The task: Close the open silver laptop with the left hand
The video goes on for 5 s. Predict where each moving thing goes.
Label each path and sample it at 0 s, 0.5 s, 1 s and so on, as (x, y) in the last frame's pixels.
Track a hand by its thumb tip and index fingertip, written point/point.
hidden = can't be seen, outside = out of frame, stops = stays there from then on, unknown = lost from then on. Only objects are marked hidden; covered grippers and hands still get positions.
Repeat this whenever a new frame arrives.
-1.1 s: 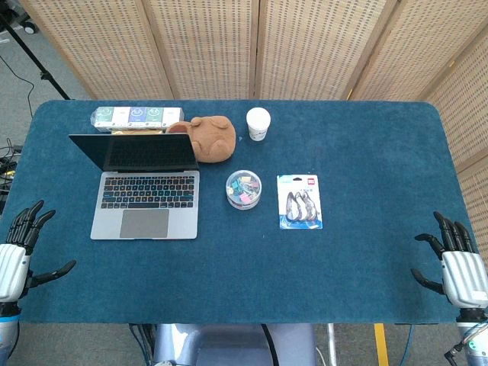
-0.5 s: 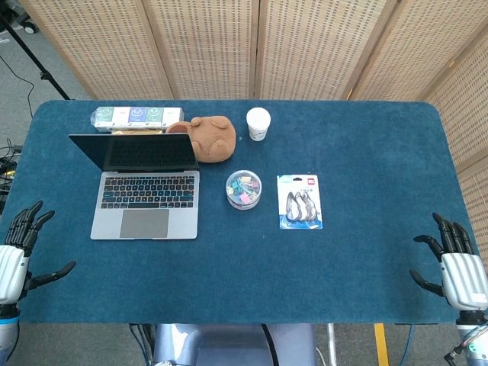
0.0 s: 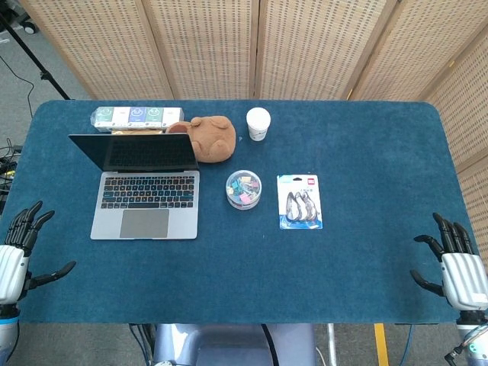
left robot hand: (75, 262)/(54, 212) (76, 258)/(56, 205) (78, 230)/(63, 171) (76, 202)/(72, 141) (79, 180)/(80, 123) (99, 173)/(105, 120) (113, 175)/(121, 125) (118, 186)/(127, 134) (120, 194)/(130, 141) (118, 201)/(127, 149) (118, 206)/(124, 155)
right robot hand: (411, 271)/(414, 239) (411, 271)/(413, 239) (409, 271)/(412, 240) (407, 272)/(409, 240) (406, 272)/(407, 241) (405, 272)/(406, 241) (405, 271)/(407, 240) (406, 272)/(408, 240) (404, 272)/(405, 241) stops

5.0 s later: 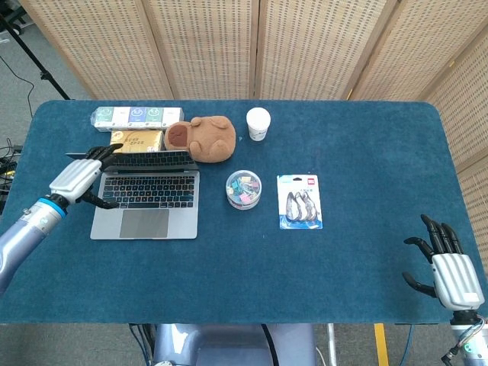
left robot hand: (118, 205)/(124, 154) (120, 214)/(126, 162) (120, 227)/(129, 177) (122, 241)/(134, 193) (124, 253)/(140, 207) (127, 266)/(143, 222) (129, 273)/(146, 229) (130, 277)/(146, 233) (129, 277)/(145, 234) (116, 264)/(127, 217) (93, 248)/(95, 196)

